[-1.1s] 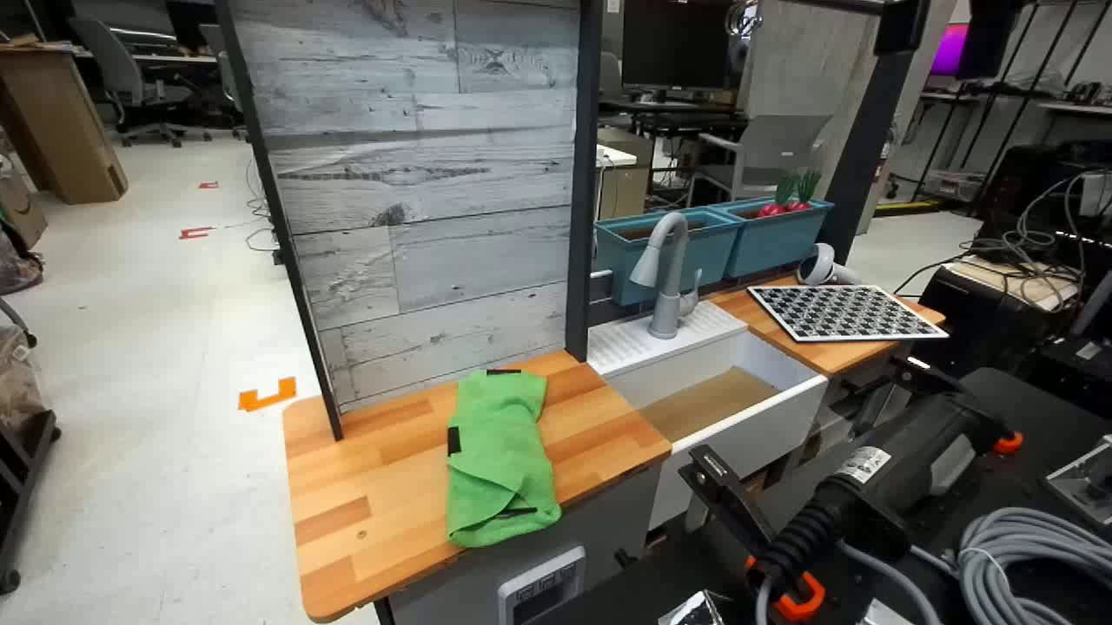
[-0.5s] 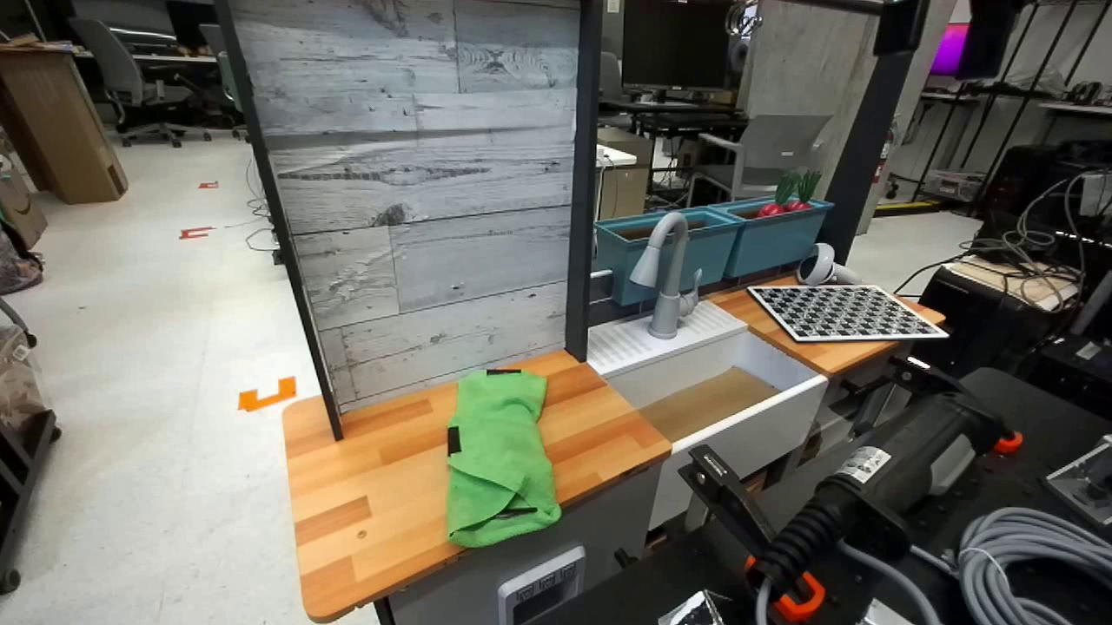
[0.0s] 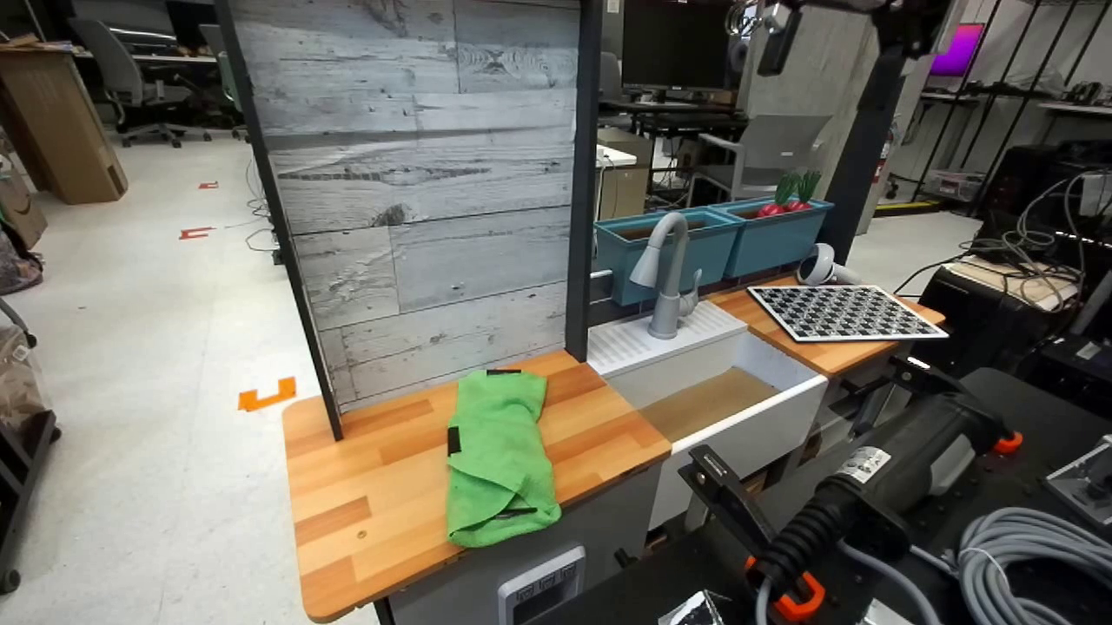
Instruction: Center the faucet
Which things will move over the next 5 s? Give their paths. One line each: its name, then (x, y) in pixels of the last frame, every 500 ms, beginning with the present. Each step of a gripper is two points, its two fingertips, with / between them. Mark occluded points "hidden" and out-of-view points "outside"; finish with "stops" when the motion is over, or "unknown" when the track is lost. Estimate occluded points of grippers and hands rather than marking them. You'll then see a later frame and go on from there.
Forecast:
gray toy faucet: (664, 273) (664, 273) (664, 273) (664, 273) (665, 273) (667, 273) (672, 273) (679, 275) (685, 276) stops
gripper: (871, 108)/(777, 77) (764, 162)/(689, 129) (708, 220)/(653, 190) (685, 247)/(638, 220) (664, 259)/(645, 250) (671, 258)/(655, 252) (687, 256)/(670, 253) (703, 256)/(686, 253) (722, 260)/(706, 258) (728, 259)/(712, 258) (744, 257)/(717, 258)

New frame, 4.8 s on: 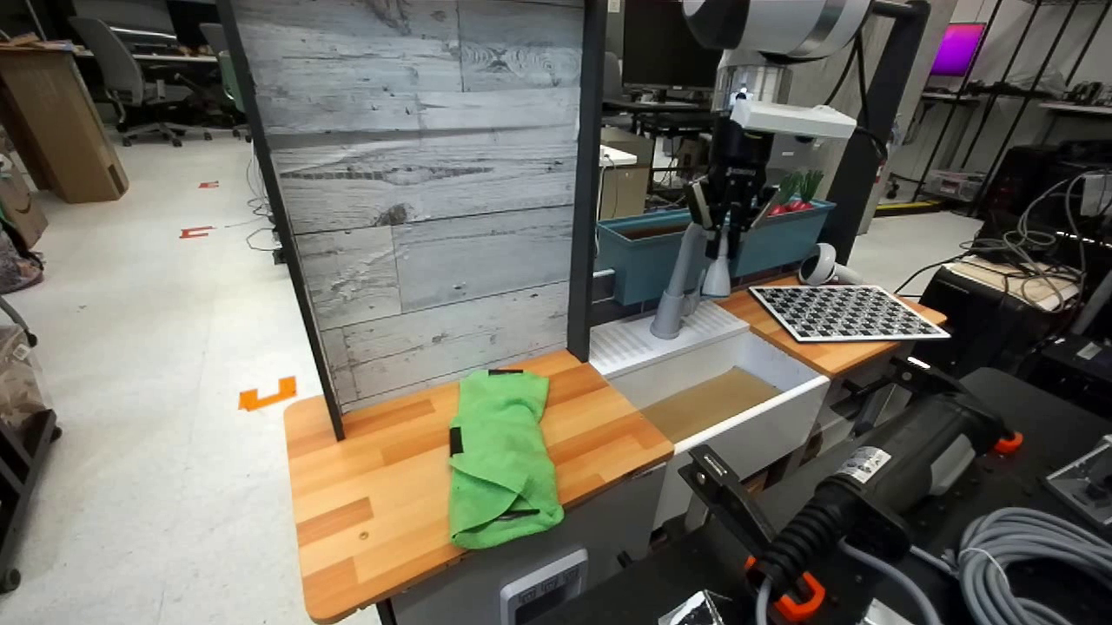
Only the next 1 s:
gripper: (732, 258)/(716, 258) (766, 254)/(721, 256) (772, 253)/(716, 256)

